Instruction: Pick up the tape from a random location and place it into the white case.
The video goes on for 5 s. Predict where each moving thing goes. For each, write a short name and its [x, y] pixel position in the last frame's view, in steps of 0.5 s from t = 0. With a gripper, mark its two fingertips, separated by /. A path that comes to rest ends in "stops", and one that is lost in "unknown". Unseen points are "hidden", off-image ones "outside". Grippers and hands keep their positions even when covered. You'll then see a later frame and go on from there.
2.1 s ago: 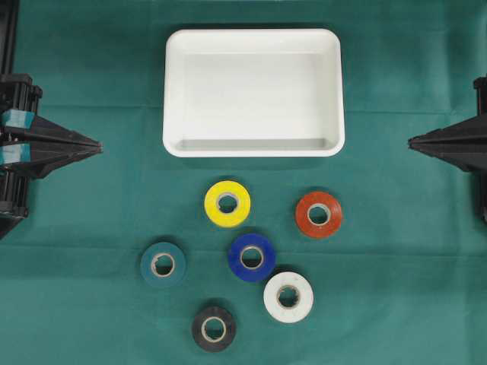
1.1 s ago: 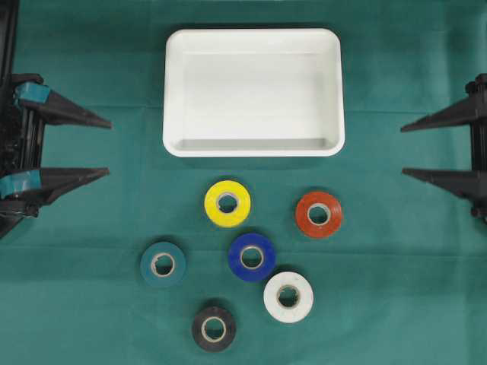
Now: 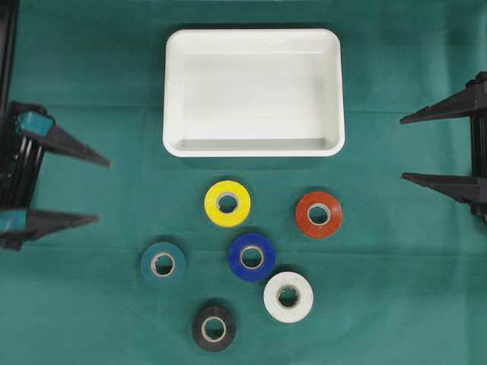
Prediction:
robot's left gripper: [113, 160]/[94, 230] [112, 170]/[91, 241] [158, 184]/[138, 254] [242, 209]/[223, 282] [306, 228]/[289, 303] [318, 228]/[302, 301] [313, 224]/[301, 289] [309, 223]/[297, 287] [309, 226]/[296, 290] [310, 226]/[298, 290] [311, 233]/[299, 296]
robot's right gripper: [411, 183]/[405, 115] [410, 184]/[404, 115] [410, 183]/[404, 115] [409, 183]/[403, 115] [408, 184]/[402, 116] [407, 184]/[401, 116] [405, 184]/[400, 115] [402, 184]/[396, 116] [399, 185]/[394, 117] stops

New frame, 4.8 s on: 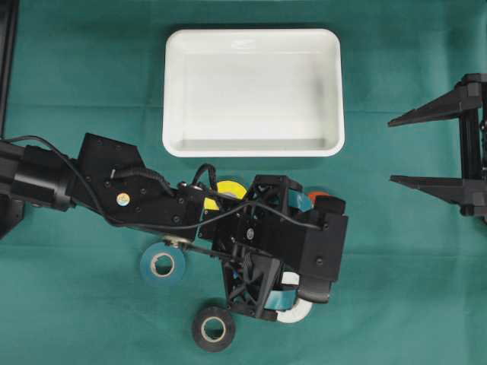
white tape roll: [288, 297] [288, 297] [288, 297] [288, 297] [288, 297] [286, 296] [283, 295] [283, 295] [283, 294] [280, 293] [279, 292]
robot's left gripper: [315, 231]/[302, 295] [312, 244]/[299, 304] [308, 250]/[297, 305] [300, 254]/[290, 305] [298, 255]/[288, 304] [294, 275]/[291, 287] [294, 274]/[291, 287] [297, 270]/[294, 284] [290, 263]/[286, 278] [284, 257]/[281, 274] [287, 258]/[283, 275]

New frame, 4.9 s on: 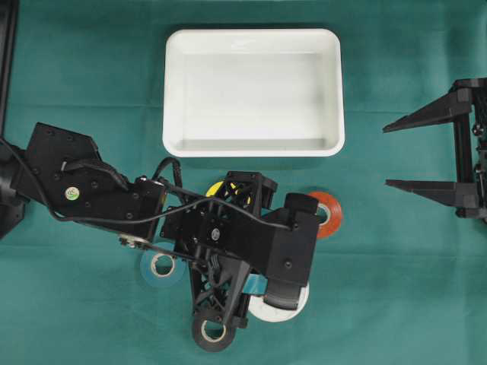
white tape roll: [279, 292] [280, 292] [282, 293] [284, 216] [282, 134] [267, 69] [263, 60] [263, 61] [259, 65] [252, 73] [247, 82]
robot's left gripper: [286, 257]/[282, 274] [288, 257]/[284, 275] [289, 257]/[285, 275] [295, 203]/[293, 219] [285, 105]/[287, 121] [261, 34]/[266, 47] [260, 33]/[265, 46] [260, 33]/[265, 46] [258, 35]/[263, 48] [245, 49]/[250, 61] [242, 57]/[247, 68]

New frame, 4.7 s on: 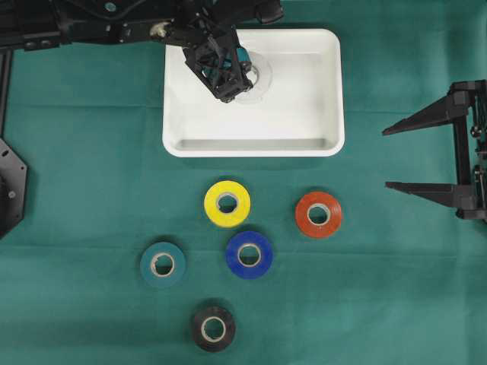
white tape roll: [248, 78] [246, 85] [245, 92] [246, 96] stops
robot's left gripper: [243, 54]/[248, 65] [242, 66]/[247, 76] [240, 74]/[245, 84] [238, 65]/[254, 98] [238, 60]/[255, 97] [235, 27]/[254, 70] [241, 58]/[256, 104] [255, 126]/[259, 177] [207, 122]/[208, 178] [125, 114]/[123, 173] [107, 126]/[105, 182]

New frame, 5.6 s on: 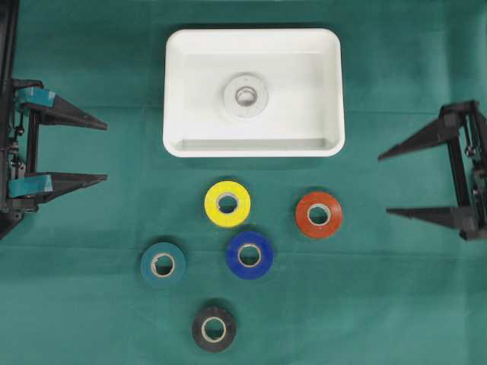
robot's right gripper: [393, 218]/[381, 154] [399, 245]/[381, 183] [361, 256]/[344, 194] [278, 276]/[264, 212] [255, 281]/[243, 218] [257, 279]/[251, 220] [259, 280]/[253, 221] [260, 283]/[253, 224] [260, 283]/[252, 225] [253, 291]/[246, 235] [251, 303]/[244, 251]

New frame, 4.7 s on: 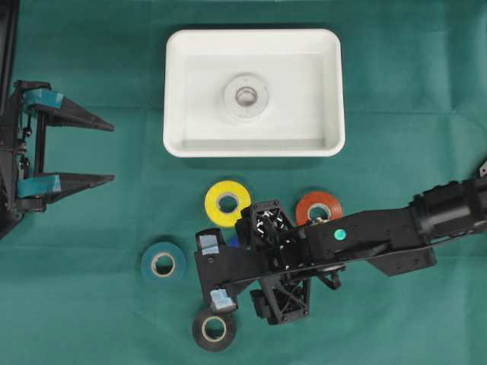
blue tape roll: [250, 255] [250, 255] [250, 255] [250, 255] [250, 255] [250, 254] [257, 245] [263, 235] [266, 230] stops
robot's right gripper: [251, 299]/[243, 245] [251, 303]/[245, 253] [252, 303]/[246, 254] [251, 297]/[246, 259] [249, 288]/[246, 265] [248, 285]/[246, 266] [255, 281]/[253, 260] [271, 270]/[268, 247] [272, 268]/[269, 244] [272, 268]/[269, 244] [270, 260]/[268, 236]

